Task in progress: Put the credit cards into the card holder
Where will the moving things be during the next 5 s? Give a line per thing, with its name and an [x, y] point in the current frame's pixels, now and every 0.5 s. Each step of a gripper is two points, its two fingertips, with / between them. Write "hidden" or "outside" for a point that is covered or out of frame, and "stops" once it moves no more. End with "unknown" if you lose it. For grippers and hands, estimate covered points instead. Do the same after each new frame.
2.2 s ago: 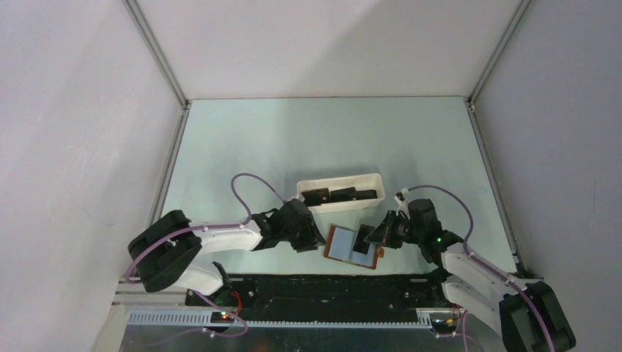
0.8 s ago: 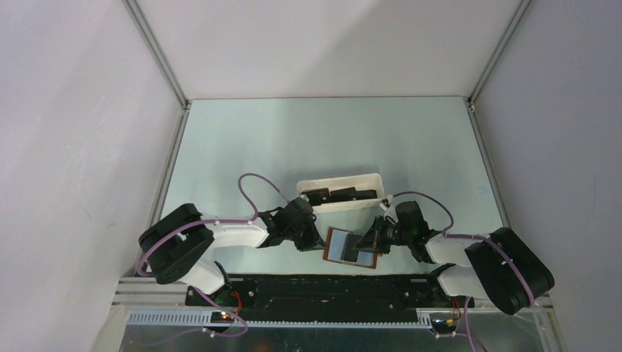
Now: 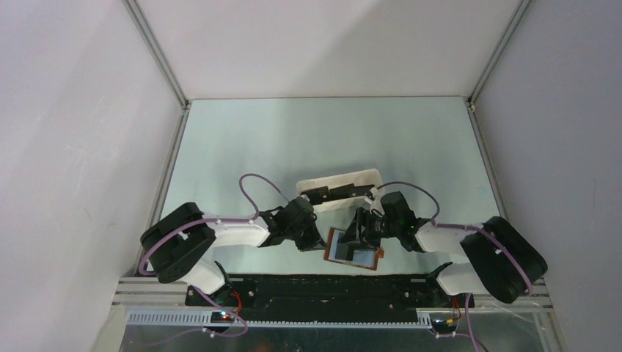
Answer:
black credit card: [346, 247] [344, 247] [337, 248] [344, 247] [348, 251] [341, 252] [340, 253] [333, 255] stops
robot's right gripper: [338, 241]/[348, 246] [333, 241]/[347, 245] [321, 243]/[336, 246] [329, 247]/[348, 246] [333, 249]/[352, 248] [331, 245]/[349, 245] [332, 249]/[351, 248] [328, 251]/[342, 251] [339, 253]/[344, 252] stops

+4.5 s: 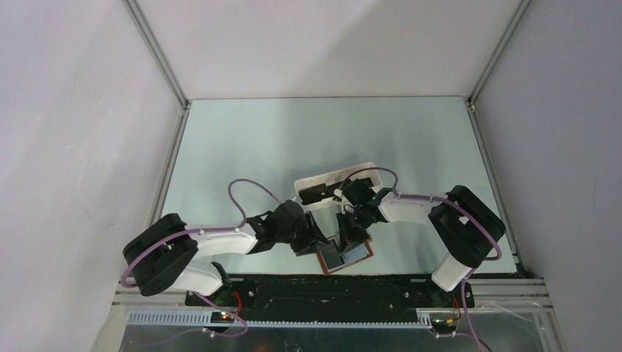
robot's left gripper: [319, 249]/[329, 243] [320, 249]/[329, 245] [327, 243]/[331, 241] [335, 243]/[341, 241] [352, 238]/[363, 233] [353, 243]/[366, 238] [338, 239]/[352, 232] [333, 241]/[345, 236] [323, 245]/[333, 242] stops
robot's right gripper: [340, 253]/[340, 253] [340, 253]/[340, 253] [340, 252]/[340, 252] [344, 241]/[355, 239] [365, 226]/[376, 226] [367, 228]/[377, 229] [364, 230]/[375, 231] [358, 243]/[367, 244] [356, 244]/[364, 246] [349, 243]/[355, 244] [344, 240]/[350, 242]

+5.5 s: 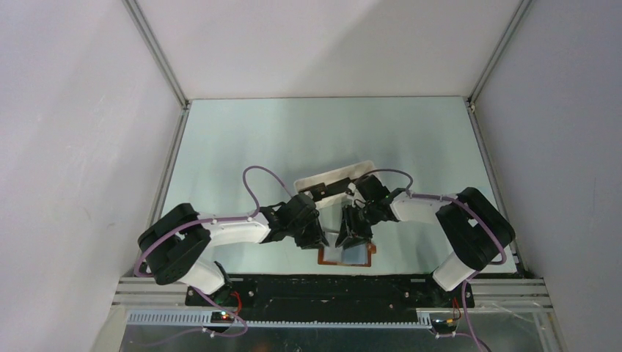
robot's right gripper: [337, 245]/[343, 246] [335, 242]/[342, 244] [333, 240]/[340, 241] [336, 243]/[343, 244] [331, 244]/[338, 246] [322, 240]/[328, 242] [336, 243]/[344, 245] [337, 244]/[346, 244] [333, 245]/[344, 245] [322, 242]/[330, 243] [351, 239]/[363, 241]

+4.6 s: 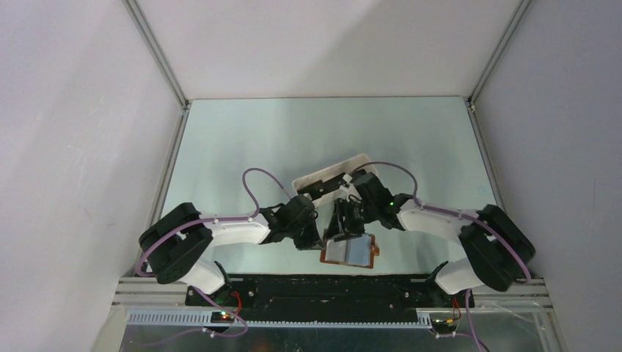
robot's left gripper: [324, 246]/[324, 246] [324, 247]/[324, 247] [324, 247]/[324, 247] [324, 247]/[324, 247] [324, 247]/[324, 247] [325, 247]/[325, 247] [325, 247]/[325, 247] [325, 247]/[325, 247] [313, 230]/[326, 226] [286, 189]/[299, 180] [292, 194]/[297, 191]
robot's right gripper: [325, 237]/[334, 239] [360, 244]/[372, 246] [362, 245]/[374, 248] [363, 245]/[372, 247] [358, 248]/[366, 249] [356, 245]/[356, 245] [341, 243]/[349, 244] [337, 242]/[348, 244] [334, 224]/[348, 226] [322, 171]/[336, 173] [319, 184]/[330, 184]

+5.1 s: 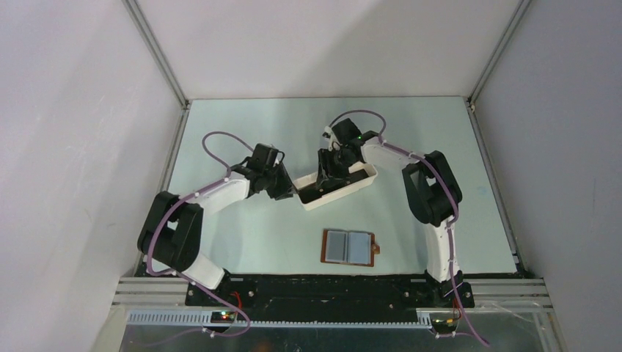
robot's right gripper: [318, 185]/[328, 186] [312, 184]/[319, 185] [316, 183]/[326, 184] [321, 192]/[326, 193] [315, 183]/[315, 183] [323, 184]/[323, 184] [332, 181]/[333, 181] [315, 194]/[332, 192] [330, 193]/[330, 193] [336, 188]/[345, 188] [316, 191]/[332, 188]

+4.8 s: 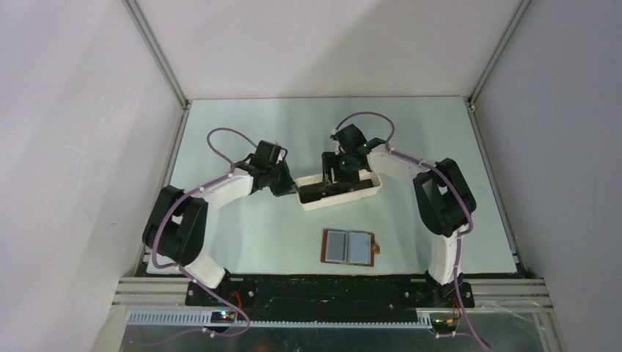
robot's right gripper: [323, 188]/[340, 187] [318, 189]/[326, 187] [328, 188]/[328, 188] [324, 188]/[330, 189] [317, 188]/[327, 189] [316, 187]/[327, 187] [325, 188]/[334, 189] [326, 188]/[327, 188] [326, 188]/[326, 188] [311, 181]/[311, 181] [309, 182]/[314, 182]

